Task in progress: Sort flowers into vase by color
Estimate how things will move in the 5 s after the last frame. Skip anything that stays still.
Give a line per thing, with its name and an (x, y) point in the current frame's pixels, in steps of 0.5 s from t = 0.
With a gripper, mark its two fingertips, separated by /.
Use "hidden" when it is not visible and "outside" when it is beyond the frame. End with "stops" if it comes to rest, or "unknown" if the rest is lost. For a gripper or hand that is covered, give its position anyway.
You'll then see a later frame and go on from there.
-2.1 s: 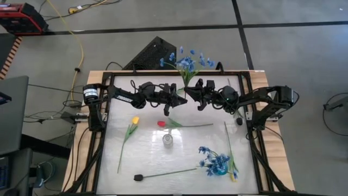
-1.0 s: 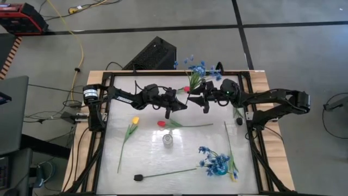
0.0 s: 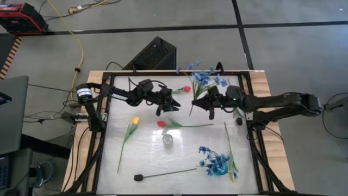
blue flower bunch: (201, 82) (227, 96) (242, 123) (244, 137) (247, 151) (247, 158) (243, 160) (235, 160) (231, 160) (229, 157) (228, 155)
robot's left gripper: (180, 105)/(178, 109) (167, 101)/(167, 105) (168, 106)/(168, 110) (168, 103)/(169, 107) (168, 102)/(169, 106) (168, 104)/(169, 107) stops
robot's right gripper: (192, 102)/(192, 101) (216, 116)/(216, 115) (231, 138)/(231, 137) (235, 157)/(235, 156) (231, 166)/(231, 165) (230, 166)/(230, 165) (229, 166)/(228, 164) (225, 170)/(224, 162) (228, 167)/(225, 159) (232, 166)/(230, 161) (232, 150)/(233, 147)

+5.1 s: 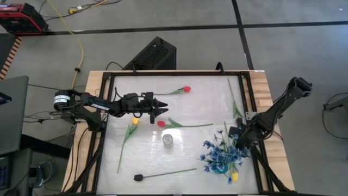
black tulip with leaves: (235, 106) (235, 106) (235, 106) (235, 106) (235, 106) (235, 106) (235, 106) (232, 107) (222, 109) (216, 110) (216, 110)
robot's left gripper: (168, 105)/(168, 109) (168, 104)/(168, 108) (167, 107)/(167, 111) (166, 109)/(167, 113) (168, 112)/(167, 117) stops
robot's right gripper: (233, 148)/(233, 144) (225, 129)/(226, 126) (219, 104)/(221, 100) (225, 91)/(229, 89) (227, 92)/(232, 90) (228, 96)/(233, 94) (232, 101)/(237, 99) (232, 104)/(232, 104) (219, 102)/(219, 102) (215, 105)/(219, 102) (210, 107)/(214, 103)

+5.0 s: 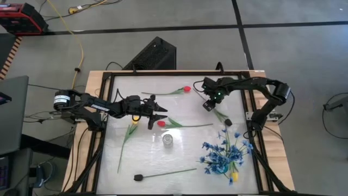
black tulip with leaves: (216, 110) (219, 113) (215, 102) (215, 106) (208, 96) (201, 90) (190, 89) (191, 94) (186, 83) (185, 71) (186, 76)
robot's left gripper: (168, 111)/(168, 116) (168, 112)/(167, 116) (168, 111)/(168, 116) (170, 109)/(169, 114) (177, 104)/(177, 106) (178, 99)/(179, 102) (178, 105)/(178, 108) (177, 108)/(177, 108) (176, 95)/(176, 95) (178, 86)/(178, 86) (180, 92)/(180, 92)
robot's right gripper: (210, 107)/(214, 103) (213, 111)/(213, 111) (211, 102)/(211, 102) (211, 108)/(211, 107) (201, 97)/(200, 97) (192, 94)/(192, 94) (184, 92)/(184, 92) (181, 98)/(180, 97) (185, 99)/(182, 93) (187, 91)/(187, 81) (179, 93)/(176, 84)

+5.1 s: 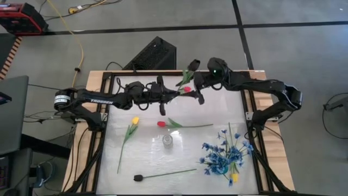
black tulip with leaves: (186, 77) (186, 75) (191, 75) (212, 78) (228, 96) (234, 109) (243, 111) (262, 143) (255, 169) (243, 177) (238, 168)
robot's left gripper: (180, 93)/(180, 93) (180, 92)/(180, 92) (179, 90)/(179, 90) (171, 94)/(172, 99) (168, 103)/(168, 108) stops
robot's right gripper: (179, 95)/(176, 85) (175, 94)/(173, 88) (174, 89)/(174, 89) (200, 91)/(200, 90) (230, 112)/(230, 112) (234, 139)/(234, 139) (234, 124)/(234, 123) (243, 158)/(243, 158) (238, 176)/(238, 175) (226, 169)/(226, 169) (223, 165)/(223, 165)

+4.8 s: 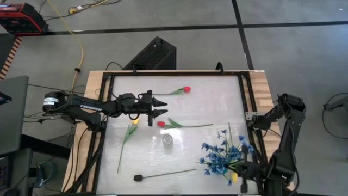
black tulip with leaves: (239, 170) (235, 166) (235, 166) (234, 162) stops
robot's left gripper: (168, 105)/(168, 110) (167, 105)/(168, 110) (167, 105)/(168, 110) (168, 104)/(168, 110) (167, 113)/(166, 119) (161, 122)/(160, 127) (157, 127)/(156, 132) (149, 154)/(147, 159) (151, 159)/(149, 165) (159, 174)/(159, 181) (159, 173)/(160, 179)
robot's right gripper: (224, 165)/(224, 165) (224, 165)/(224, 165) (225, 167)/(225, 165) (232, 172)/(233, 167) (240, 174)/(238, 170) (238, 150)/(235, 143) (217, 112)/(218, 107) (210, 107)/(211, 102) (204, 106)/(206, 101) (200, 111)/(201, 107) (200, 120)/(202, 115)

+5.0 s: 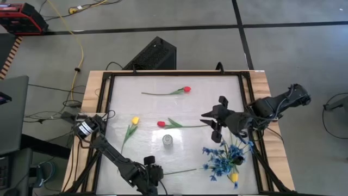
black flower with bare stem: (161, 174) (162, 165) (163, 145) (162, 130) (162, 123) (162, 123) (163, 123) (160, 118) (157, 113) (154, 107) (151, 105)
robot's left gripper: (159, 173)/(160, 179) (157, 171)/(157, 172) (160, 143)/(160, 143) (160, 126)/(160, 126) (160, 124)/(160, 124) (160, 123)/(160, 123) (160, 123)/(160, 123) (160, 115)/(160, 119) (149, 100)/(150, 106) (153, 107)/(152, 112) (165, 111)/(165, 116)
robot's right gripper: (200, 120)/(202, 115) (201, 122)/(202, 117) (197, 111)/(198, 106) (183, 112)/(183, 108) (177, 123)/(177, 120) (178, 124)/(177, 121) (179, 123)/(179, 122) (183, 121)/(182, 121) (181, 122)/(181, 121) (171, 115)/(171, 115) (166, 114)/(166, 113)

